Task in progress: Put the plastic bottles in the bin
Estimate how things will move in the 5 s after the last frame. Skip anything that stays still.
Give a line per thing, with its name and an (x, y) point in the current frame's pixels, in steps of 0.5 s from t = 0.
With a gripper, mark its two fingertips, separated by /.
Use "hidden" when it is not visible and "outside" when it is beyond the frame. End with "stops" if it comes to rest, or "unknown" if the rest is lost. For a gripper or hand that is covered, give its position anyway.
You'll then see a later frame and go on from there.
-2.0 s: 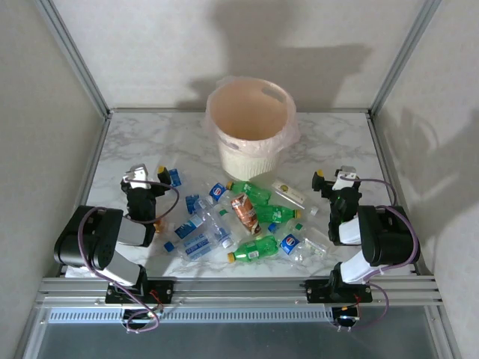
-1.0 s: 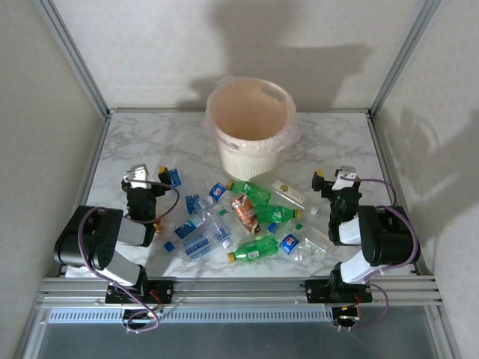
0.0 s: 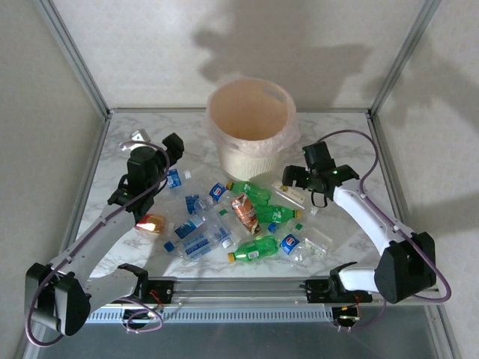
clear bottle with cream label: (290, 195) (290, 195) (290, 195) (299, 194) (304, 191) (306, 189) (311, 180) (325, 131) (285, 69) (253, 93) (247, 106)
robot's left gripper: (148, 149)/(169, 135) (148, 152)/(168, 135) (149, 153)/(169, 136) (150, 153)/(170, 136) (155, 153)/(173, 138) (159, 152)/(176, 138) (159, 149)/(176, 136) (162, 135)/(179, 122) (184, 118)/(200, 106) (182, 122)/(199, 110) (176, 128)/(194, 116)
robot's right gripper: (291, 176)/(317, 180) (286, 188)/(313, 189) (283, 196)/(309, 193) (292, 191)/(318, 190) (297, 185)/(320, 188) (299, 183)/(315, 185) (304, 179)/(319, 181) (322, 126)/(338, 131) (279, 65)/(296, 68) (244, 90)/(259, 91) (236, 106)/(251, 106)

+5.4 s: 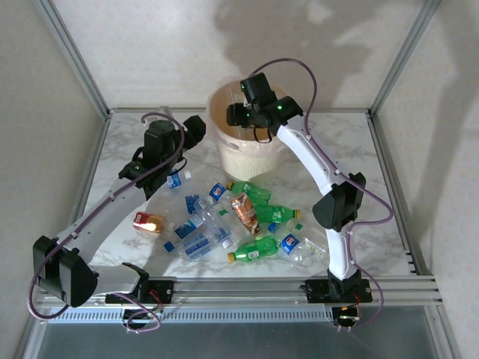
robot's left gripper: (176, 131)/(194, 119) (172, 135)/(191, 123) (159, 143)/(178, 129) (149, 154)/(165, 139) (168, 151)/(185, 138) (170, 147)/(187, 134) (170, 148)/(187, 135) (171, 150)/(188, 137) (170, 150)/(187, 137) (169, 153)/(186, 141) (167, 158)/(183, 145)
robot's right gripper: (233, 115)/(249, 115) (232, 120)/(254, 121) (236, 110)/(261, 110) (217, 162)/(245, 150) (236, 188)/(265, 181) (234, 203)/(258, 196) (235, 209)/(256, 202) (235, 208)/(254, 201) (236, 206)/(253, 200) (230, 209)/(250, 201) (206, 220)/(224, 208)

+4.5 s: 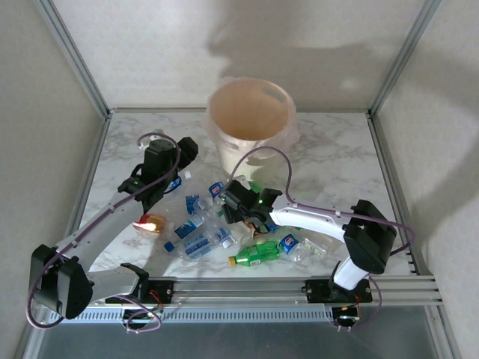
clear bluish bottle with white cap: (213, 221) (213, 221) (213, 221) (213, 221) (215, 212) (215, 191) (225, 162) (243, 132) (257, 108) hidden hidden
robot's left gripper: (169, 154)/(186, 141) (167, 158)/(183, 145) (166, 158)/(182, 145) (165, 158)/(181, 145) (165, 158)/(181, 144) (164, 154)/(180, 140) (163, 149)/(179, 135) (163, 149)/(179, 136) (160, 150)/(176, 136) (149, 168)/(166, 150) (146, 188)/(159, 165)
robot's right gripper: (230, 209)/(250, 201) (206, 220)/(224, 209) (207, 228)/(224, 216) (208, 227)/(223, 216) (207, 216)/(222, 206) (209, 199)/(225, 191) (224, 140)/(243, 135) (252, 89)/(271, 89) (255, 110)/(276, 108) (242, 109)/(270, 106) (221, 130)/(251, 123)

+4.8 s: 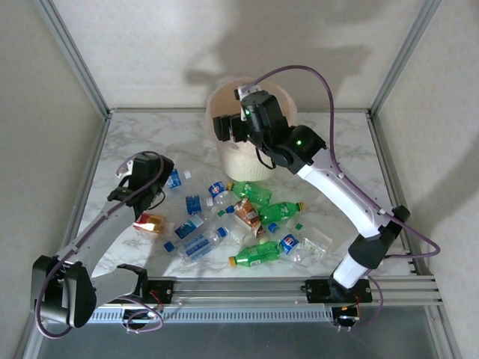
clear bottle with blue label: (166, 180) (166, 180) (166, 180) (165, 179) (162, 177) (169, 161) (180, 135) (191, 127) (201, 118) (215, 104) (243, 93)
robot's left gripper: (146, 184)/(160, 162) (148, 194)/(160, 171) (151, 190)/(162, 167) (153, 185)/(164, 164) (153, 181)/(162, 166) (150, 166)/(160, 152) (172, 134)/(180, 121) (192, 105)/(196, 95) (200, 104)/(203, 95) (202, 106)/(207, 93) (177, 103)/(189, 90)
robot's right gripper: (222, 117)/(253, 110) (219, 137)/(249, 130) (219, 137)/(248, 130) (219, 137)/(249, 130) (222, 139)/(249, 133) (214, 141)/(240, 136) (200, 144)/(224, 140) (212, 135)/(228, 133) (211, 138)/(221, 135) (218, 132)/(226, 131) (244, 111)/(253, 111)

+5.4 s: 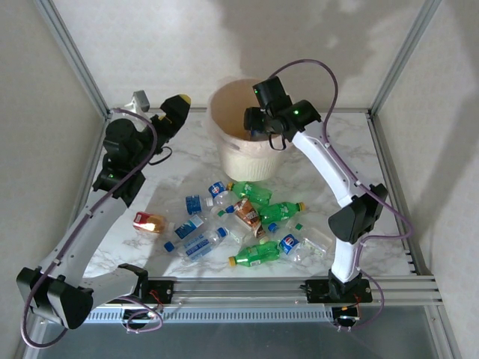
bottle with red and gold label: (152, 223) (152, 223) (152, 223) (152, 223) (152, 223) (151, 223) (150, 217) (157, 187) (178, 139) (194, 125) (201, 120)
robot's left gripper: (171, 110)/(183, 95) (157, 140)/(173, 124) (116, 201)/(133, 178) (127, 228)/(142, 207) (132, 229)/(146, 210) (132, 229)/(144, 212) (131, 226)/(142, 212) (128, 195)/(139, 180) (168, 130)/(178, 117) (182, 120)/(193, 109) (184, 118)/(198, 103)
robot's right gripper: (252, 118)/(271, 119) (253, 114)/(274, 115) (229, 126)/(250, 123) (226, 130)/(247, 127) (223, 132)/(244, 128) (223, 133)/(242, 129) (224, 135)/(242, 132) (216, 138)/(234, 134) (198, 153)/(217, 147) (201, 146)/(213, 142) (205, 142)/(211, 140)

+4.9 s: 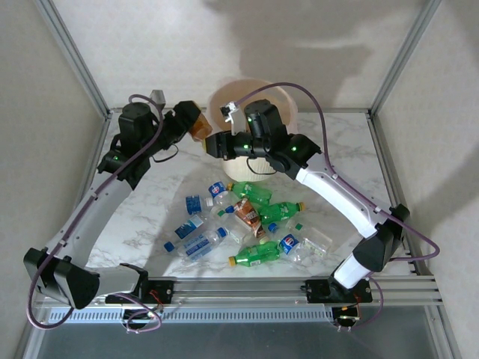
bottle with red and gold label: (197, 124) (216, 103) (246, 107) (253, 122) (259, 138) stops
robot's left gripper: (185, 117)/(196, 106) (176, 117)/(192, 99) (177, 122)/(195, 106) (181, 127)/(200, 112) (179, 129)/(199, 115) (179, 131)/(199, 116) (178, 131)/(198, 116) (179, 134)/(199, 120) (180, 140)/(200, 126) stops
robot's right gripper: (204, 142)/(211, 140) (222, 123)/(230, 122) (247, 120)/(255, 120) (249, 121)/(260, 121) (250, 114)/(274, 115) (282, 124)/(310, 128) (293, 177)/(319, 182) (302, 188)/(317, 201) (301, 193)/(312, 207) (296, 195)/(305, 209) (295, 196)/(303, 208)

